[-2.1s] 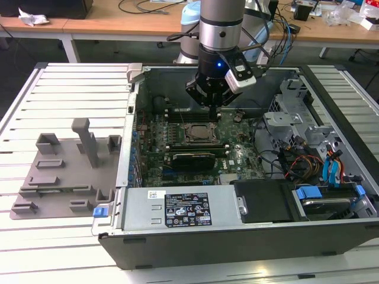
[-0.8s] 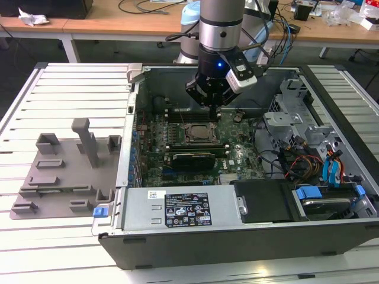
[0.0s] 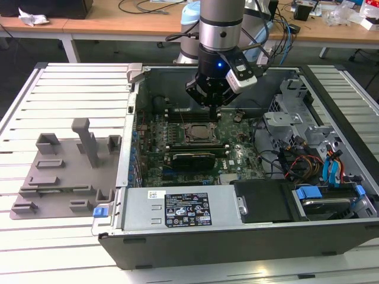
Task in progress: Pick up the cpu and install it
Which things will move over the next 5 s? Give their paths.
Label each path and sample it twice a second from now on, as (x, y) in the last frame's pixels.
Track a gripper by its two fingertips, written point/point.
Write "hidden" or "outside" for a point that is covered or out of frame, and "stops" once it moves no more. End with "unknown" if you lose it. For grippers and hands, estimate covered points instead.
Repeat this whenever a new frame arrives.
gripper: (211, 121)/(211, 121) (209, 121)/(208, 121) (206, 121)/(205, 121) (201, 121)/(201, 121) (199, 121)/(199, 121) (196, 121)/(196, 121) (193, 121)/(193, 121) (188, 121)/(187, 121) (184, 118)/(183, 118) (173, 115)/(173, 115) (174, 113)/(173, 113)

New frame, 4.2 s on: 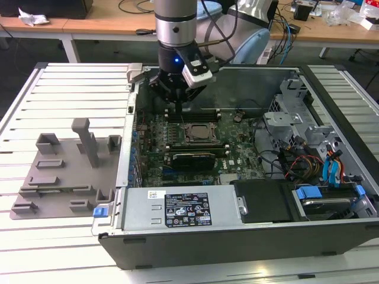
metal CPU socket lever: (181, 116) (182, 116) (183, 116) (184, 116) (184, 115) (187, 116) (190, 117) (193, 118) (197, 118) stops
gripper: (178, 117)/(177, 117) (173, 114)/(173, 114) (174, 111)/(173, 111) (176, 111)/(176, 111) (180, 111)/(180, 111) (184, 111)/(184, 111) (187, 111)/(187, 111) (191, 112)/(191, 112) (192, 113)/(192, 113) stops

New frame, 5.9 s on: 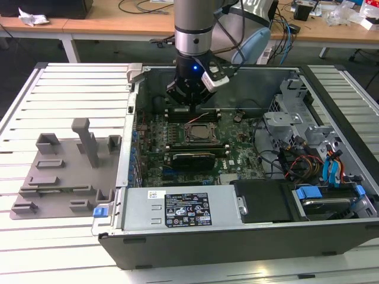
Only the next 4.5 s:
gripper: (192, 119)/(192, 119) (193, 122)/(193, 122) (195, 122)/(194, 122) (197, 123)/(197, 123) (199, 125)/(198, 125) (200, 126)/(200, 126) (202, 126)/(201, 126) (204, 126)/(204, 126) stops

